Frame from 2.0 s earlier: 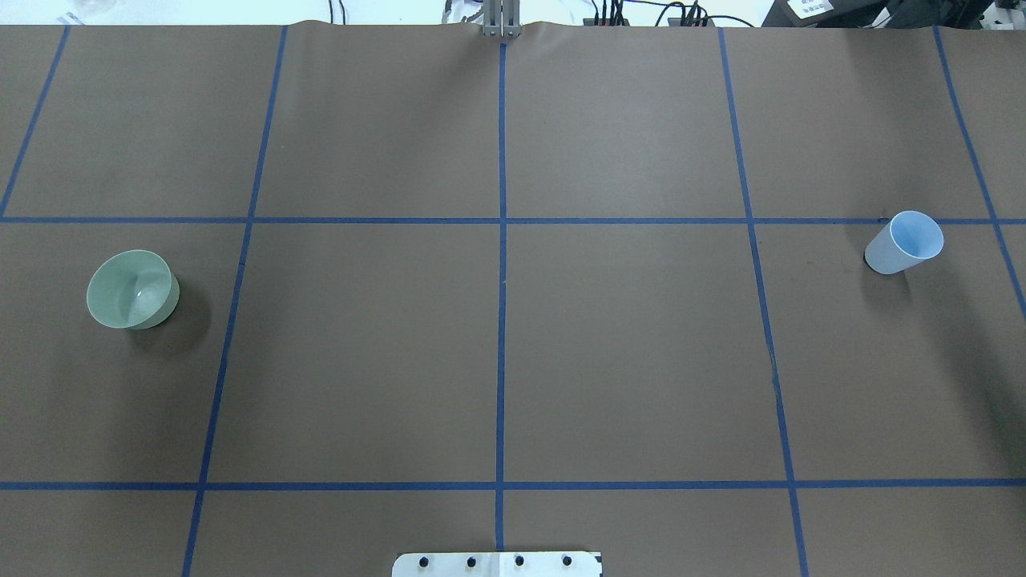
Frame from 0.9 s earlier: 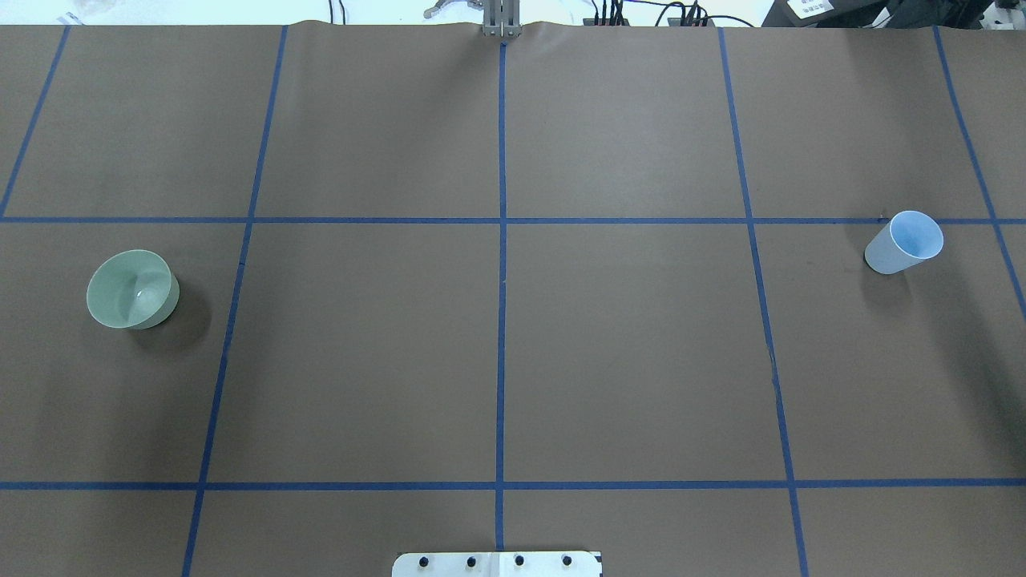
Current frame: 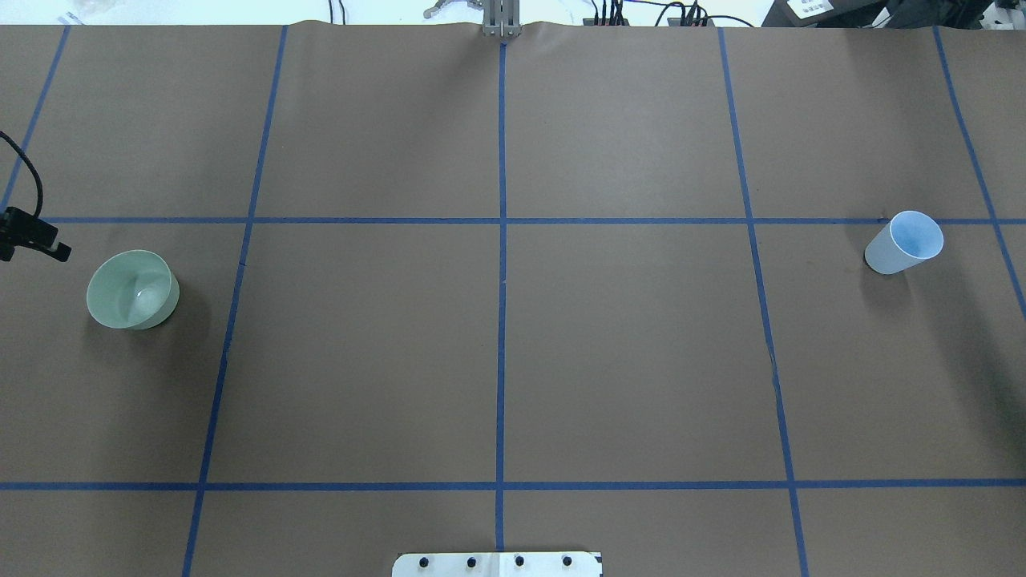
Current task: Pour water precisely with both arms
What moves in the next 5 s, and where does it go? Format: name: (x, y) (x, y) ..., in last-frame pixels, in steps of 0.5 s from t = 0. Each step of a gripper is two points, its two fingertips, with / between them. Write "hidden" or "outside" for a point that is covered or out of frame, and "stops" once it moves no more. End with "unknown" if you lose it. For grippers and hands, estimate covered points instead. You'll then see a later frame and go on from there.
pale green bowl: (133, 290) (138, 290) (144, 290) (212, 271) (327, 238) (436, 266) (482, 286) (503, 295) stops
robot's left gripper: (11, 255)/(63, 256) (60, 273)/(111, 274) (105, 280)/(133, 282) (150, 272)/(152, 272) (290, 250)/(292, 249) (431, 281)/(433, 281) (462, 298)/(463, 297) (458, 306)/(480, 301) (454, 275)/(511, 260) (399, 243)/(460, 221) (296, 238)/(356, 229)

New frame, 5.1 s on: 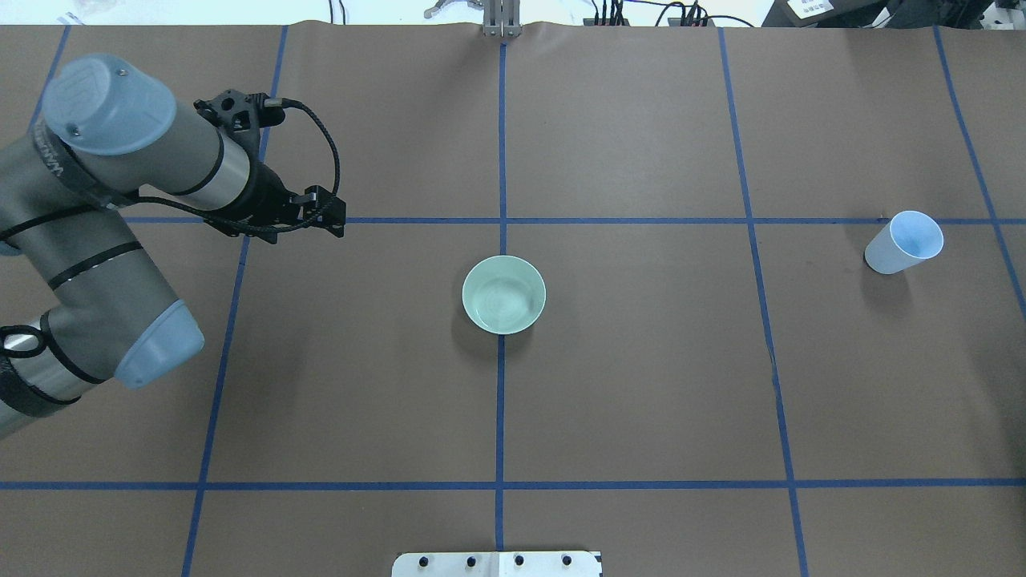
light blue cup: (904, 242) (904, 242) (904, 242) (904, 242) (904, 242) (904, 242) (904, 242) (904, 242) (896, 235) (878, 219) (818, 191)
robot's left gripper: (278, 235)/(338, 230) (258, 232)/(319, 228) (257, 232)/(318, 227) (257, 231)/(318, 227) (259, 231)/(319, 226) (258, 231)/(319, 225) (259, 231)/(320, 225) (259, 231)/(320, 225) (260, 231)/(320, 225) (258, 227)/(318, 221) (242, 218)/(302, 218)
robot's right gripper: outside outside (967, 263)/(1010, 235) (930, 270)/(970, 241) (908, 273)/(947, 245) (899, 276)/(938, 247) (887, 264)/(927, 236) (881, 257)/(921, 230) (877, 253)/(911, 230) (852, 228)/(880, 207) (788, 181)/(819, 161)

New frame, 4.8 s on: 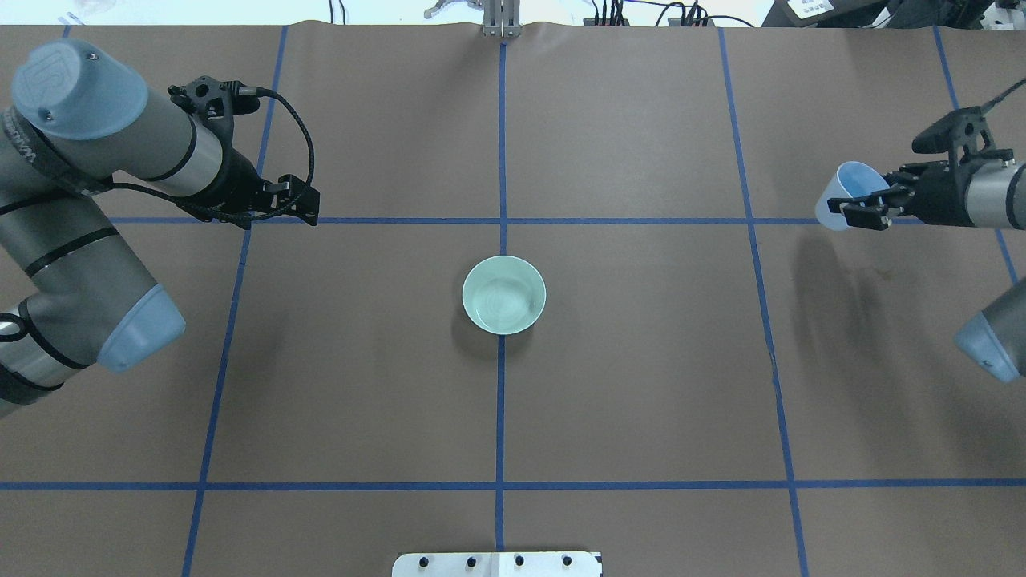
light blue cup: (853, 196) (740, 181) (644, 221) hidden (569, 260) (556, 269) (557, 280) (561, 290) (560, 292) (551, 290) (589, 271)
robot's left gripper: (248, 220)/(308, 219) (220, 204)/(278, 211) (162, 189)/(219, 203) (129, 187)/(187, 203) stops
robot's right gripper: (813, 193)/(842, 173) (712, 192)/(748, 168) (615, 245)/(652, 216) (576, 274)/(610, 241) (548, 280)/(575, 244) (538, 285)/(555, 245) (543, 295)/(551, 254) (551, 310)/(555, 269) (551, 310)/(554, 269) (543, 308)/(546, 267) (542, 293)/(554, 252)

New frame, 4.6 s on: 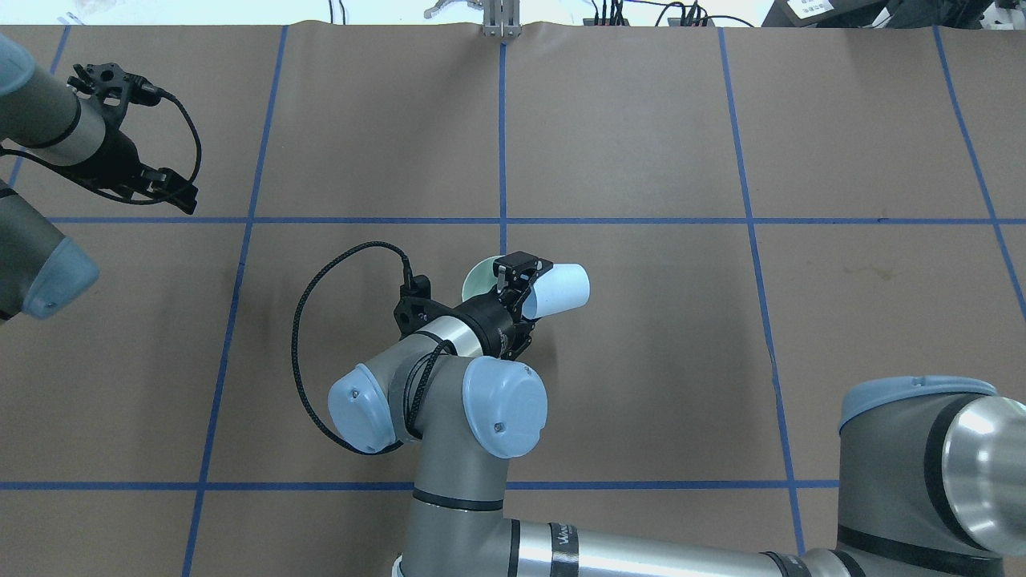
light blue cup: (550, 290) (596, 268) (642, 246) (687, 227) (761, 228) (863, 243) (906, 254) (912, 263) stops
robot's left gripper: (132, 193)/(189, 208) (134, 192)/(191, 207) (136, 190)/(193, 204) (138, 189)/(196, 202) (138, 188)/(196, 201) (138, 187)/(196, 200) (139, 187)/(197, 199) (140, 186)/(198, 198) (140, 186)/(199, 198) (183, 190)/(242, 194) (287, 225)/(346, 220)
robot's right gripper: (542, 307)/(545, 266) (546, 290)/(561, 250) (590, 275)/(625, 241) (682, 237)/(726, 213) (786, 227)/(830, 211) (860, 246)/(903, 237) (885, 258)/(926, 253) (889, 262)/(930, 258) (884, 264)/(940, 258) (902, 249)/(957, 245) (924, 203)/(982, 201)

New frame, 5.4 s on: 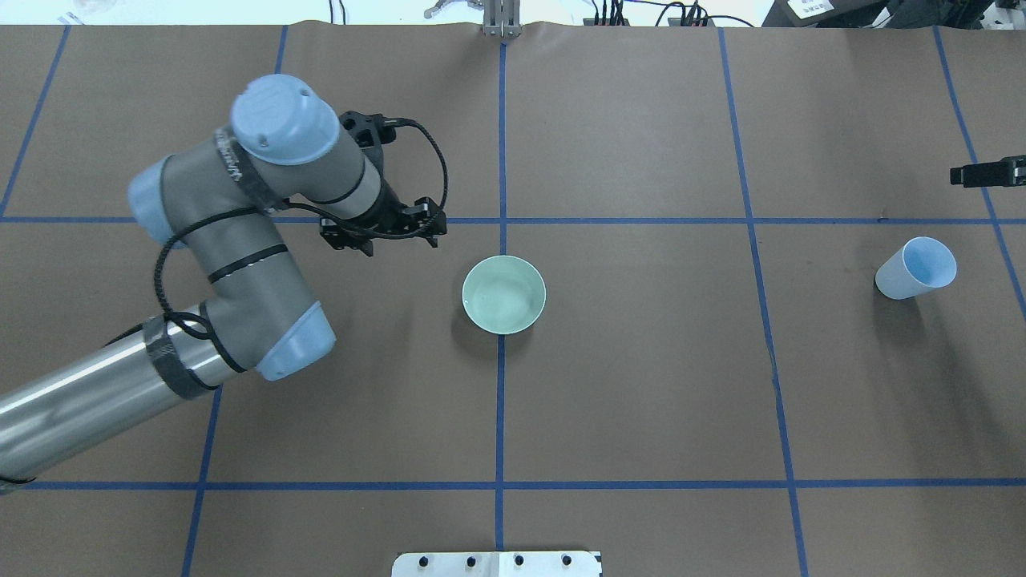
pale green bowl: (503, 295) (503, 295) (503, 295) (477, 274) (324, 257) (164, 267) (105, 288) (93, 296) stops
robot's left gripper: (384, 251)/(442, 243) (424, 288)/(481, 280) (447, 303)/(473, 300) (447, 283)/(448, 283) (295, 257)/(296, 257) (127, 262)/(129, 262) (69, 284)/(71, 285) (54, 294)/(56, 295) (24, 278)/(66, 287) outside/(45, 236) outside
robot's right gripper: (961, 175)/(1022, 167) (1013, 156)/outside (1017, 145)/outside (1017, 143)/outside (1014, 145)/outside (1007, 136)/outside (1003, 134)/outside (1000, 135)/outside (998, 136)/outside (991, 142)/outside (999, 161)/outside

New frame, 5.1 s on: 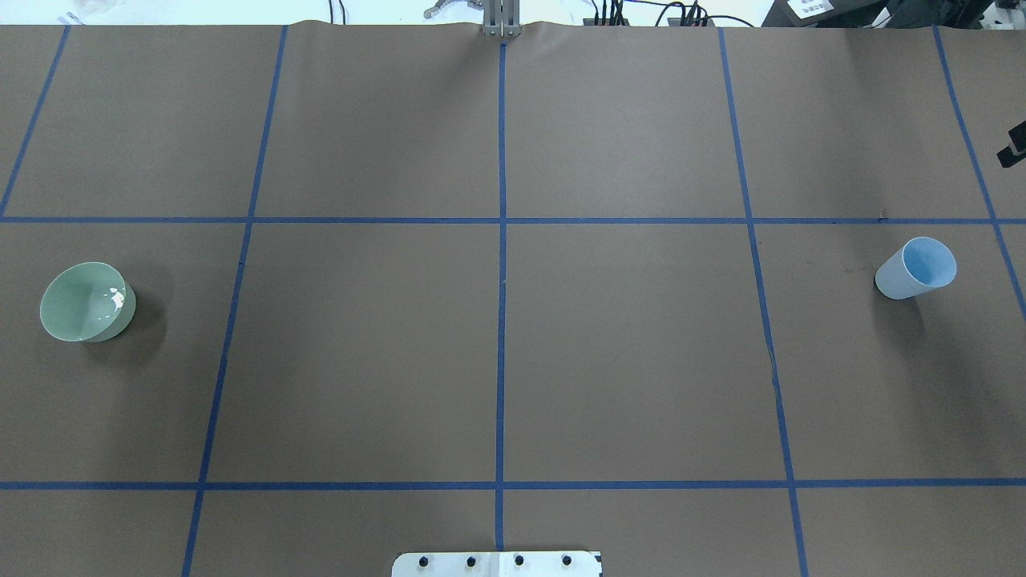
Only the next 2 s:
robot's right gripper: (1002, 163)/outside (1017, 165)/outside outside stops

